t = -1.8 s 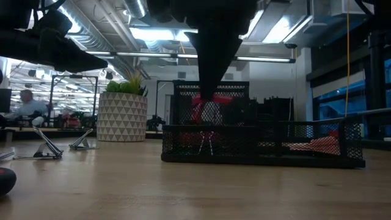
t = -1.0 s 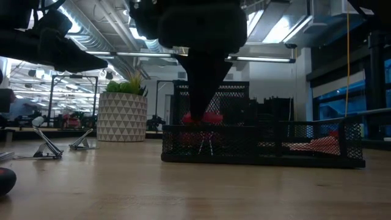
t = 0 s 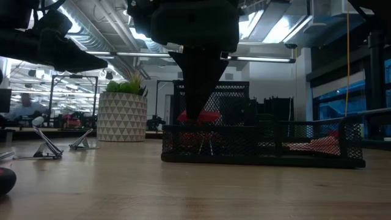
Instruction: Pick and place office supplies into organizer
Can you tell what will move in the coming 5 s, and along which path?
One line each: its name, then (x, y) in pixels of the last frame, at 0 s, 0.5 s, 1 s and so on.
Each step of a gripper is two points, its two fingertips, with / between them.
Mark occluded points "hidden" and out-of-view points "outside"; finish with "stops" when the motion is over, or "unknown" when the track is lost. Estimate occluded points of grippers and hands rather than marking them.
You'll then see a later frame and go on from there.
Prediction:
red binder clip: (199, 119) (195, 118) (196, 119) (196, 119) (195, 130) (194, 141) (193, 145) stops
robot's right gripper: (192, 121)/(195, 117) (188, 121)/(192, 117) (190, 122)/(193, 118) (190, 122)/(193, 118) (190, 121)/(193, 118) (192, 122)/(199, 116) (241, 29)/(240, 42) outside outside outside outside

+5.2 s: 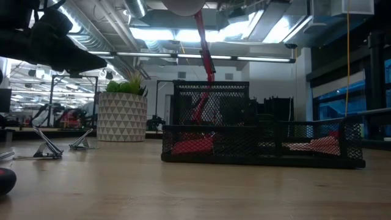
black binder clip: (82, 142) (82, 142) (82, 142) (82, 142) (82, 142) (82, 142) (82, 142) (82, 142) (84, 142) (88, 140) (102, 122)
robot's left gripper: (106, 65)/(105, 63) (106, 65)/(104, 63) (106, 64)/(104, 63) (99, 49)/(87, 40) (103, 79)/(93, 70) (103, 101)/(93, 93) (104, 124)/(96, 118) (99, 142)/(92, 137) (99, 143)/(92, 138) (98, 140)/(95, 138) (108, 123)/(108, 123)
robot's right gripper: outside (285, 17)/(268, 31) (312, 48)/(293, 60) (311, 50)/(292, 61) (305, 53)/(287, 61) (305, 53)/(287, 61) (305, 54)/(287, 60) stops

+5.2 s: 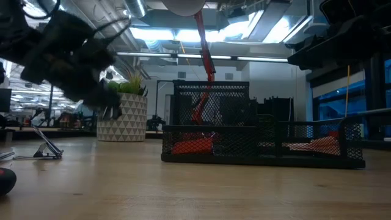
black binder clip: (110, 111) (133, 58) (175, 71) (208, 113) (213, 121) (216, 127) stops
robot's left gripper: (120, 104)/(120, 104) (130, 23)/(130, 23) (189, 52)/(189, 52) (221, 106)/(221, 106) (223, 109)/(223, 110) (211, 20)/(211, 10) (187, 7)/outside (174, 38)/(173, 34) (133, 33)/(120, 34) (77, 83)/(59, 92) (50, 101)/(29, 110)
robot's right gripper: (306, 57)/(288, 62) (307, 58)/(288, 63) (307, 58)/(288, 63) (308, 61)/(289, 64) (312, 71)/(292, 72) (313, 74)/(293, 75) (315, 81)/(295, 81) (319, 83)/(299, 87) stops

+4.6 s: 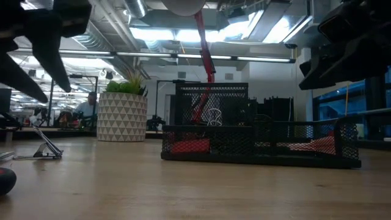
black binder clip: (216, 127) (216, 127) (216, 127) (216, 127) (216, 127) (216, 127) (219, 131) (223, 136) (227, 142) stops
black binder clip: (45, 149) (45, 149) (45, 149) (48, 147) (101, 107) (169, 87) (194, 100) (197, 116) (199, 132) (200, 136) (200, 136)
robot's left gripper: (69, 89)/(50, 98) (52, 103)/(31, 112) (48, 133)/(27, 143) (49, 134)/(40, 138) (79, 108)/(79, 108) (179, 62)/(179, 62) (184, 114)/(184, 114) (185, 113)/(187, 111) (165, 54)/(165, 50) (137, 59)/(136, 58) (128, 62)/(127, 59)
robot's right gripper: (319, 84)/(300, 89) (319, 84)/(300, 89) (319, 84)/(300, 89) (319, 84)/(300, 89) (319, 85)/(299, 89) (319, 85)/(299, 89) (319, 86)/(300, 89) (320, 86)/(300, 89) (319, 85)/(299, 89) (317, 82)/(300, 90) (308, 58)/(291, 70)

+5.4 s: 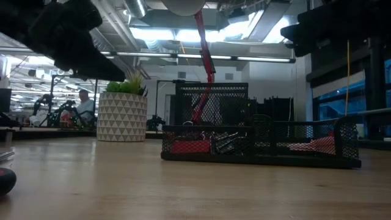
robot's left gripper: (125, 78)/(124, 76) (124, 71)/(123, 67) (121, 72)/(118, 67) (108, 88)/(102, 84) (97, 98)/(90, 94) (90, 107)/(83, 104) (90, 108)/(83, 105) (90, 108)/(83, 105) (90, 108)/(83, 105) (90, 108)/(82, 105) (83, 113)/(74, 110)
robot's right gripper: (297, 21)/(280, 33) (275, 7)/(266, 19) (240, 25)/(246, 37) (206, 71)/(219, 80) (208, 112)/(223, 117) (212, 132)/(228, 135) (221, 139)/(236, 141) (223, 142)/(240, 144) (219, 142)/(236, 145) (208, 126)/(226, 131) (217, 129)/(236, 133)

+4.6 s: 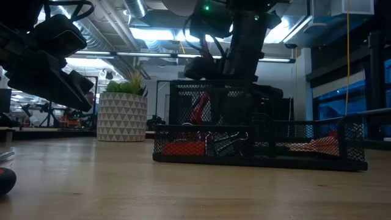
black pen: hidden hidden hidden hidden hidden hidden hidden (260, 84) (246, 70) (233, 56) (222, 56)
robot's left gripper: (90, 108)/(82, 105) (83, 113)/(74, 110) (80, 114)/(70, 112) (79, 115)/(69, 112) (78, 116)/(69, 113) (78, 116)/(69, 113) (78, 116)/(69, 113) (78, 116)/(69, 113) (78, 116)/(70, 113) (87, 115)/(81, 112) (91, 114)/(85, 112)
robot's right gripper: (213, 128)/(232, 132) (217, 129)/(236, 133) (219, 137)/(238, 140) (221, 144)/(241, 146) (222, 153)/(240, 154) (233, 154)/(237, 154) (230, 136)/(232, 136) (264, 92)/(266, 91) (272, 56)/(272, 57) (250, 43)/(247, 42) (237, 64)/(234, 61)

